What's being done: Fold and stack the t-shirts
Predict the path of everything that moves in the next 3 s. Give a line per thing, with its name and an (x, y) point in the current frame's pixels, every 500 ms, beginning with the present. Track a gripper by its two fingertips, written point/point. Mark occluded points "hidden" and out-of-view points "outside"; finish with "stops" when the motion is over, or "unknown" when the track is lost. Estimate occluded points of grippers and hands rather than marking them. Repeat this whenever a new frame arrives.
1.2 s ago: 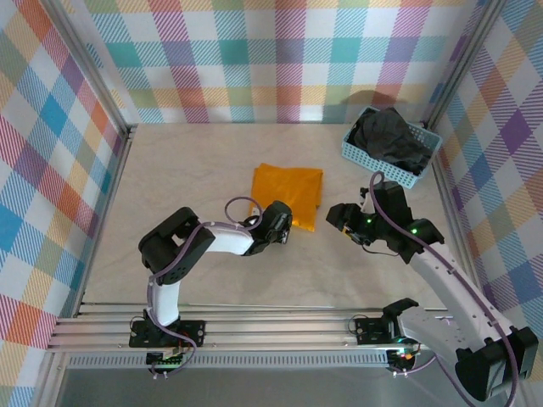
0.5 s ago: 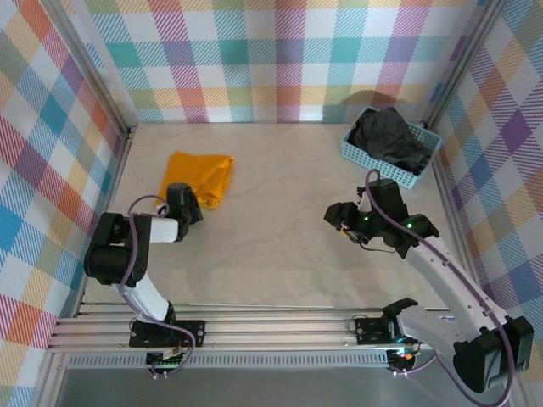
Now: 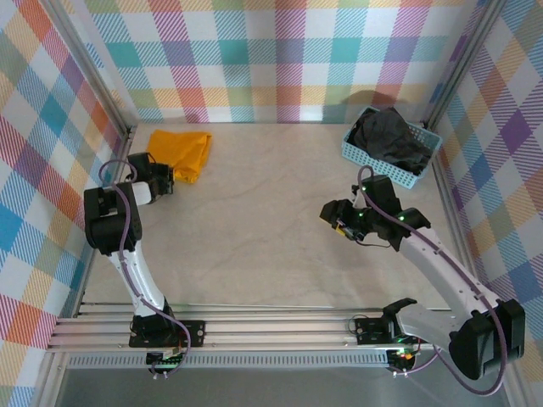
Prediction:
robot's left gripper: (174, 173)/(174, 173) (184, 173)/(185, 159) (169, 167)/(178, 141) (141, 223)/(163, 201) (153, 218)/(181, 207) (165, 211)/(193, 205) (166, 203)/(194, 198)
robot's right gripper: (321, 216)/(332, 225) (313, 201)/(323, 209) (319, 195)/(338, 206) (362, 192)/(390, 205) (367, 204)/(396, 210) (364, 202)/(392, 205) (362, 193)/(390, 195)

